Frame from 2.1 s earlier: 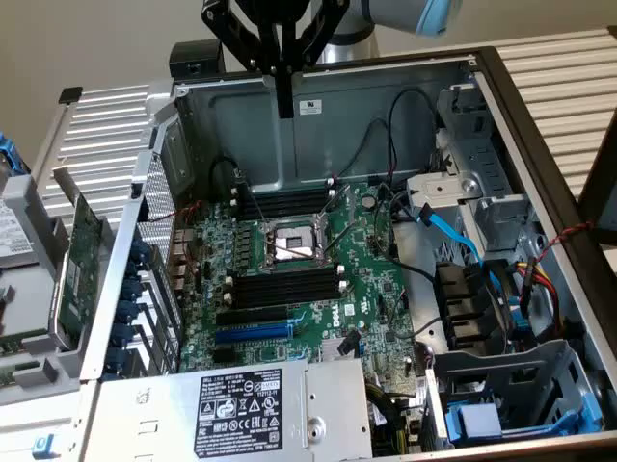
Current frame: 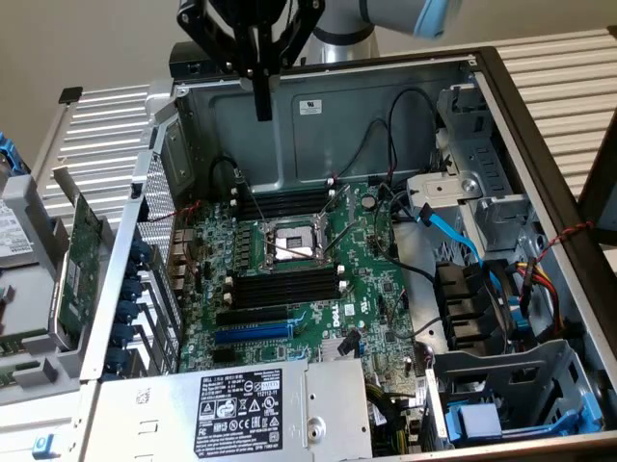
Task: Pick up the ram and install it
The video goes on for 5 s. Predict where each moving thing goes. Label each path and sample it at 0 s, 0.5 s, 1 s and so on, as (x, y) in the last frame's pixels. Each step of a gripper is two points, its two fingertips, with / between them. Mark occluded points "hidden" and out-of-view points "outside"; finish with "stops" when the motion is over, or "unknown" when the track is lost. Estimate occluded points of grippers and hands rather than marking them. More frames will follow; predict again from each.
black two-finger gripper: (261, 120)/(269, 119) (241, 124)/(249, 123) (222, 128)/(229, 127) (202, 131)/(209, 130) (180, 136)/(186, 135) (156, 143)/(163, 142) (131, 148)/(138, 147) (106, 154)/(114, 153) (82, 160)/(90, 159) (58, 167)/(66, 166) (32, 176)/(40, 175)

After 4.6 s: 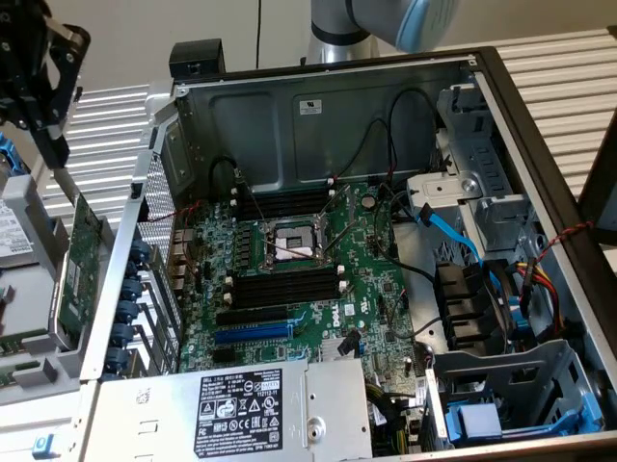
black two-finger gripper: (53, 168)/(61, 167) (27, 177)/(35, 176) (12, 183)/(19, 182) outside outside outside outside outside outside outside outside

